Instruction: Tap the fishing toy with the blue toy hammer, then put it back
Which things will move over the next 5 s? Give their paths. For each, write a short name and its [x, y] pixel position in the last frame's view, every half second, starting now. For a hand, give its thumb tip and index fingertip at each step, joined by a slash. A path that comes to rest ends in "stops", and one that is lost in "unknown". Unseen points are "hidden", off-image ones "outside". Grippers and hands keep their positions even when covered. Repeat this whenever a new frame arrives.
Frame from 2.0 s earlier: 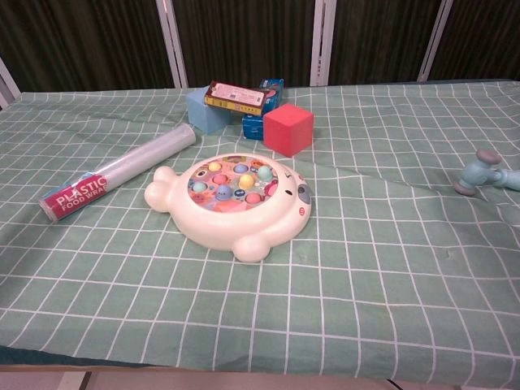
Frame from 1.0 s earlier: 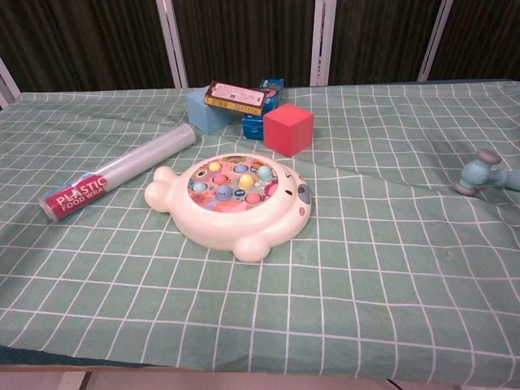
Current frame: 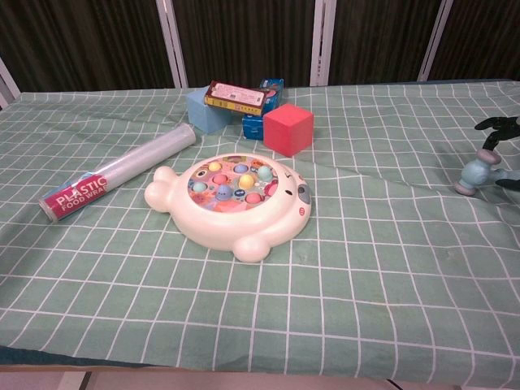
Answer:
blue toy hammer: [499, 175] [499, 175] [499, 175] [499, 176] [500, 176] [500, 177] [500, 175] [498, 175] [497, 174] [497, 174] [490, 153]
right five-fingered robot hand: [495, 182]/[474, 128] [493, 181]/[472, 132] [493, 180]/[472, 131] [491, 181]/[471, 132] [491, 181]/[471, 133] [491, 182]/[472, 141] [491, 180]/[483, 153] [489, 181]/[483, 154] [488, 182]/[483, 154] [488, 183]/[482, 155] [482, 162]/[478, 131]

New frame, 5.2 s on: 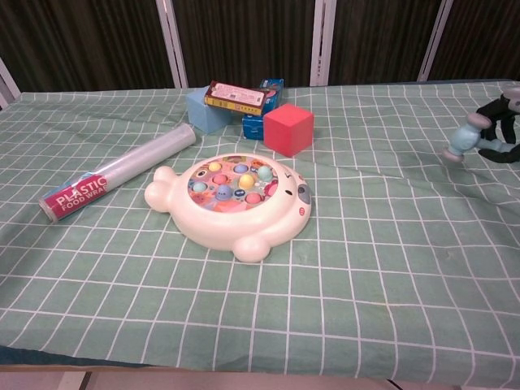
blue toy hammer: [487, 142] [414, 126] [304, 123] [256, 154] [253, 157] [258, 154] [270, 154] [280, 141] [296, 146] [312, 128] [378, 137]
right five-fingered robot hand: [479, 151]/[475, 119] [403, 135]/[395, 100] [294, 132]/[274, 100] [248, 164]/[226, 131] [245, 167]/[223, 135] [249, 165]/[228, 133] [261, 163]/[241, 132] [271, 151]/[252, 120] [287, 154]/[269, 125] [301, 137]/[285, 106] [366, 145]/[357, 113]

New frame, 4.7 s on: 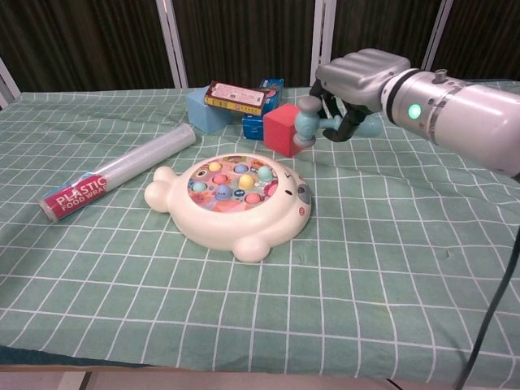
blue toy hammer: [335, 124] [407, 145] [422, 171] [421, 175] [435, 181] [439, 185] [434, 183] [434, 182] [436, 179] [436, 174] [437, 173]
right five-fingered robot hand: [323, 132]/[310, 102] [395, 153]/[389, 121] [410, 178]/[403, 149] [409, 183]/[401, 154] [424, 192]/[409, 160] [429, 195]/[412, 164] [428, 194]/[421, 174] [430, 193]/[420, 175] [429, 190]/[419, 169] [417, 184]/[417, 159] [421, 181]/[421, 152]

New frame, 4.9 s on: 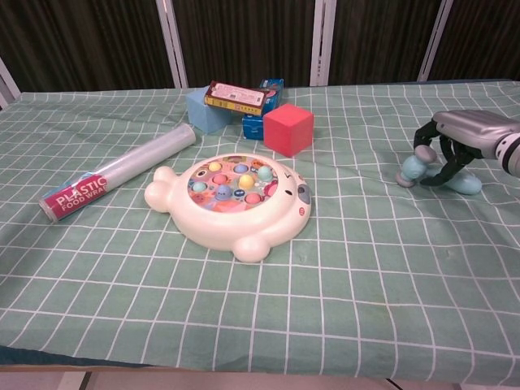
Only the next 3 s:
right five-fingered robot hand: [420, 182]/[420, 152] [423, 178]/[425, 151] [426, 176]/[428, 151] [427, 175]/[427, 149] [432, 170]/[427, 141] [459, 182]/[439, 121] [484, 198]/[450, 106]

